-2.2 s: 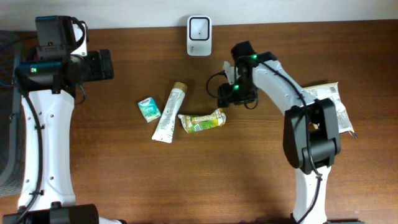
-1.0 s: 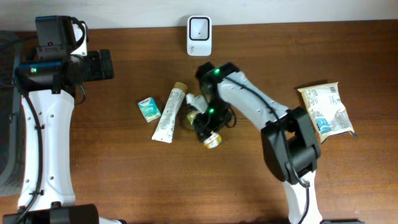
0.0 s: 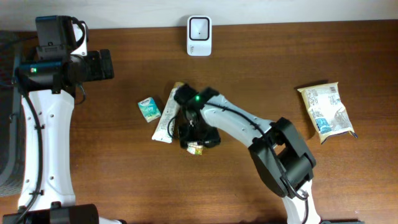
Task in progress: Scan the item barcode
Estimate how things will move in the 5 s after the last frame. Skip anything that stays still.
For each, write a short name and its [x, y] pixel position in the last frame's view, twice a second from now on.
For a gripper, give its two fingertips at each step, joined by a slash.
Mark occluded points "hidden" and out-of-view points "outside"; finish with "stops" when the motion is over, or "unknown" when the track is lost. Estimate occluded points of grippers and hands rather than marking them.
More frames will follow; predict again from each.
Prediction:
green and yellow snack packet: [195, 133] [199, 124] [208, 105] [218, 73] [213, 44] [207, 15] [215, 24] [208, 27] [208, 26] [208, 24] [246, 57]
robot's right gripper: [186, 148]/[208, 146] [212, 144]/[213, 143] [202, 115]/[203, 115] [219, 97]/[220, 97] [217, 89]/[217, 89] [213, 26]/[213, 26] [228, 23]/[228, 22] [218, 27]/[218, 27] [226, 27]/[227, 27] [228, 32]/[228, 32] [245, 82]/[245, 82]

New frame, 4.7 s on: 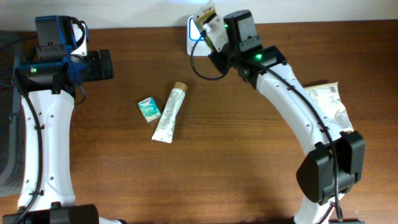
green and yellow snack packet: [208, 24] [271, 80] [284, 110] [284, 112] [284, 112] [284, 112] [284, 112] [284, 112] hidden hidden hidden
white tube with gold cap: [170, 113] [170, 113] [170, 113] [170, 113] [170, 113] [169, 113] [182, 112] [204, 96] hidden hidden hidden
robot's right gripper: [215, 49]/[216, 48] [272, 94]/[272, 94] [286, 121]/[298, 118] [223, 88]/[247, 85] [166, 112]/[188, 113] [163, 115]/[178, 116] [179, 115]/[179, 115] [207, 96]/[207, 96] [216, 92]/[217, 92] [212, 27]/[212, 27] [219, 25]/[219, 25]

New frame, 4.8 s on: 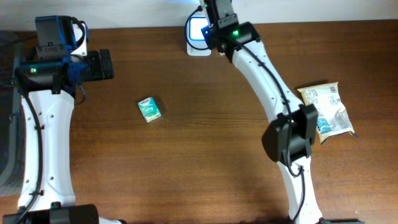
green and yellow snack packet: hidden hidden hidden [284, 112] [284, 112] hidden hidden hidden [320, 111] stops
white tube with gold cap: hidden hidden hidden [192, 46] [247, 96] [280, 122] [285, 117] stops
white and pale yellow bag: [326, 111] [326, 111] [326, 111] [326, 111] [326, 111] [329, 111] [344, 114] stops
robot's right gripper: [217, 27]/[217, 27] [216, 21]/[216, 21] [216, 32]/[216, 32] [196, 51]/[196, 50] [248, 99]/[248, 99] [286, 124]/[286, 124] [278, 103]/[291, 103] [177, 90]/[191, 85] [155, 108]/[164, 105] [150, 115]/[155, 113] [153, 115]/[153, 115]

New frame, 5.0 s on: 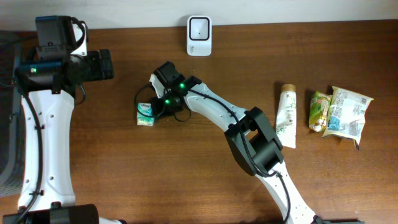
small teal tissue pack: [146, 114] hidden hidden [155, 108] hidden hidden [162, 96] [161, 96] [160, 96] [169, 105] [173, 107]
robot's right gripper: [153, 115]/[153, 115] [167, 105]/[177, 99] [141, 121]/[149, 112] [176, 108]/[182, 97] [145, 113]/[145, 113] [169, 106]/[169, 106] [169, 99]/[177, 98] [160, 97]/[173, 99] [164, 94]/[170, 95] [172, 101]/[172, 101] [188, 102]/[192, 97]

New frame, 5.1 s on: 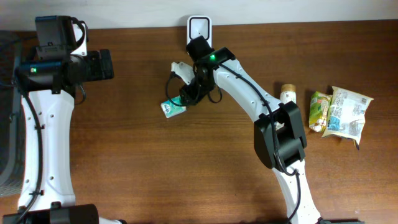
small teal tissue pack: [173, 106] hidden hidden [186, 95] [187, 95] [183, 98] [188, 76] [207, 72] [209, 53] [200, 30] hidden
robot's right gripper: [180, 102]/[183, 99] [153, 118]/[153, 118] [185, 110]/[185, 110] [184, 95]/[199, 89] [189, 94]/[196, 91] [187, 98]/[187, 98] [193, 77]/[193, 77] [219, 72]/[219, 72] [213, 69]/[214, 69] [206, 13]/[206, 13] [206, 25]/[206, 25]

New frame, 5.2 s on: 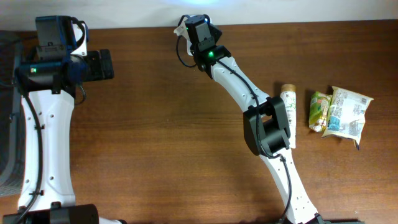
small teal tissue pack: hidden hidden hidden [254, 101] [268, 113] [269, 115] [268, 116] [270, 116] [272, 116] stops
robot's right gripper: [206, 29]/[207, 29] [203, 32]/[203, 31] [222, 49]/[222, 49] [257, 98]/[257, 98] [278, 112]/[285, 112] [281, 111]/[288, 111] [256, 118]/[263, 118] [281, 110]/[286, 110] [305, 122]/[350, 115] [299, 113]/[345, 103] [276, 133]/[310, 126]

